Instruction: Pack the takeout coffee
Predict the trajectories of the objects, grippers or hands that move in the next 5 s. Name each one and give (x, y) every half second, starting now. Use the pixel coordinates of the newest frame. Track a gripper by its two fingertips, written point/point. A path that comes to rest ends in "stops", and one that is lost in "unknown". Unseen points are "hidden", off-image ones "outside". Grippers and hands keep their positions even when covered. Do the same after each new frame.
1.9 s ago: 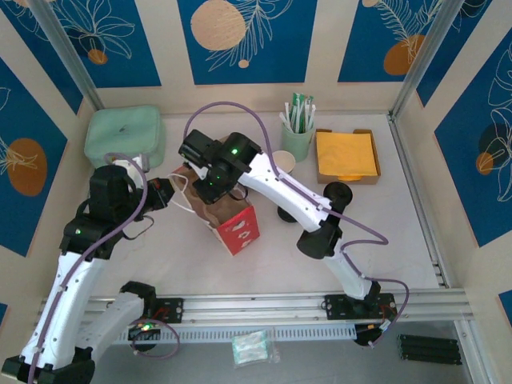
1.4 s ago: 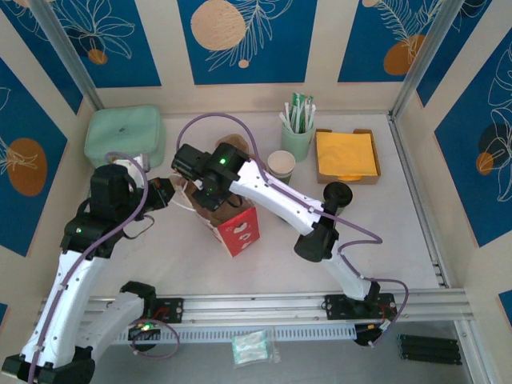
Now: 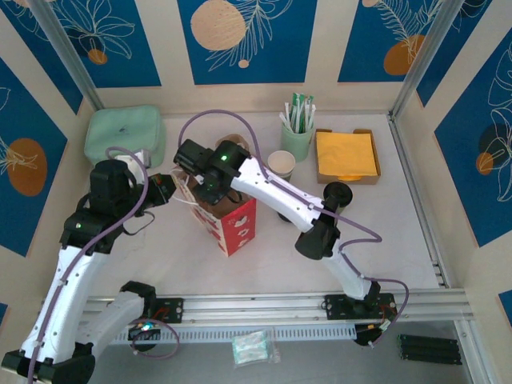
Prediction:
red paper bag: (219, 203) (226, 197) (226, 196) (222, 190) (223, 198) (223, 200) (224, 200) (224, 202) (225, 203) stops
brown pulp cup carrier: (214, 194) (225, 178) (229, 174) (217, 176) (214, 185) (213, 190) (214, 193) (217, 195) (220, 197) (223, 199) (224, 202)
robot's left gripper: (173, 180)/(174, 180) (170, 187)/(171, 187) (165, 194)/(165, 194) (169, 188)/(170, 188) (171, 186)/(172, 186) stops
robot's right gripper: (213, 194)/(219, 188) (226, 182)/(232, 178) (231, 180)/(237, 176) (219, 175)/(225, 171) (215, 183)/(221, 178) (215, 189)/(221, 184) (217, 194)/(223, 188) (217, 196)/(222, 191) (220, 203)/(225, 198) (222, 202)/(228, 197) (223, 207)/(229, 202)

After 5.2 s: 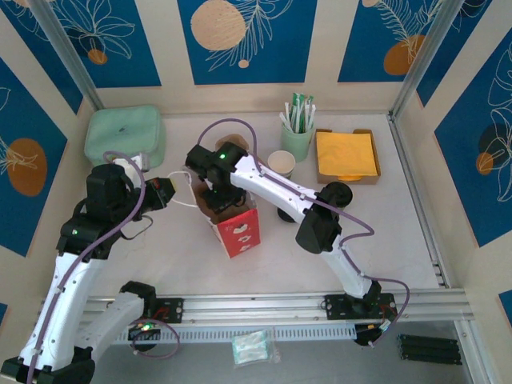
brown pulp cup carrier: (225, 203) (224, 206) (224, 209) (223, 211) (222, 211) (222, 211) (222, 212) (223, 213) stops
robot's left gripper: (173, 183)/(173, 182) (173, 182)/(173, 182) (173, 180)/(173, 180) (172, 179)/(173, 179) (173, 178)/(173, 177) (173, 178)/(173, 177) (172, 177)/(173, 177) (173, 175)/(173, 175) (173, 175)/(174, 175) (172, 174)/(175, 173) (170, 170)/(175, 169)
robot's right gripper: (222, 209)/(229, 204) (219, 210)/(230, 203) (216, 211)/(231, 203) (210, 201)/(227, 193) (207, 196)/(224, 188) (205, 189)/(224, 181) (207, 191)/(226, 182) (210, 200)/(229, 188) stops

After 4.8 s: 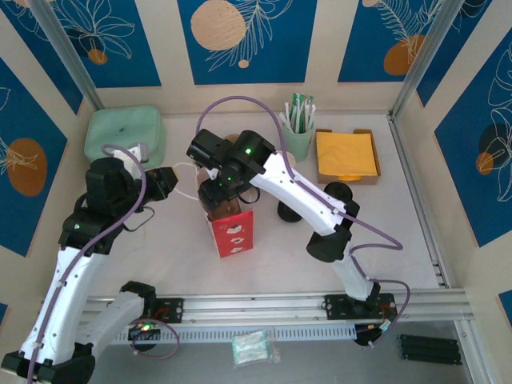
robot's left gripper: (171, 172)/(175, 171) (167, 169)/(176, 166) (157, 163)/(175, 159) (155, 152)/(180, 147) (174, 141)/(196, 138) (225, 137)/(249, 139) (261, 140)/(287, 147) (282, 151)/(308, 160) stops
robot's right gripper: (213, 201)/(231, 189) (215, 199)/(234, 187) (217, 188)/(237, 176) (248, 169)/(269, 160) (296, 173)/(322, 171) (319, 175)/(351, 180) (325, 178)/(356, 184) (327, 185)/(356, 191) (328, 189)/(354, 193) stops

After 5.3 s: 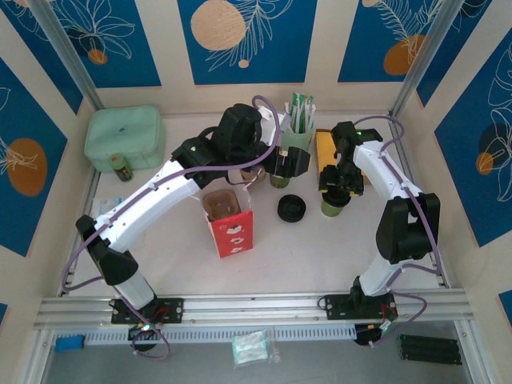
green coffee cup with black lid: (335, 199) (335, 199) (336, 198) (331, 191) (317, 176) (304, 161) (280, 153) (255, 146) (226, 166) (223, 179) (221, 185)
robot's left gripper: (283, 152)/(309, 161) (284, 150)/(310, 159) (282, 147)/(308, 158) (269, 141)/(297, 154) (219, 137)/(249, 145) (180, 149)/(211, 152) (163, 159)/(194, 160) (157, 166)/(188, 166) (161, 171)/(186, 170) (175, 175)/(185, 174) (181, 179)/(181, 179)
robot's right gripper: (328, 192)/(350, 194) (329, 192)/(349, 194) (331, 190)/(350, 192) (331, 189)/(350, 191) (315, 178)/(336, 178) (305, 158)/(327, 157) (289, 132)/(312, 131) (261, 147)/(283, 142) (231, 165)/(252, 158) (224, 179)/(245, 170) (220, 187)/(240, 177)

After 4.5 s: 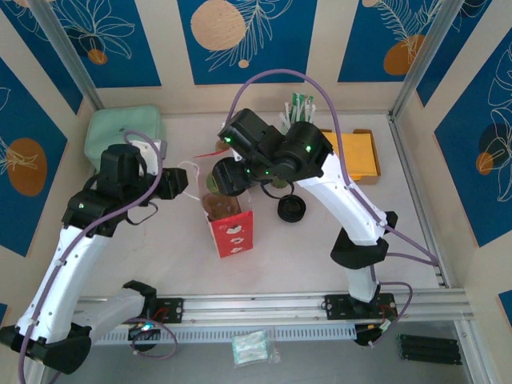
green coffee cup with black lid: (223, 179) (221, 185) (219, 190) (217, 195) (217, 197) (218, 200) (218, 203) (219, 206) (221, 208) (222, 210) (222, 213)
robot's left gripper: (174, 175)/(185, 174) (181, 179)/(181, 179) (179, 183)/(179, 183) stops
robot's right gripper: (224, 179)/(245, 170) (220, 187)/(240, 177) (215, 192)/(235, 182) (212, 195)/(232, 185) (213, 197)/(232, 187) (213, 199)/(232, 189) (214, 202)/(231, 192) (216, 205)/(234, 195) (218, 209)/(236, 199) (221, 214)/(238, 204) (220, 219)/(236, 208)

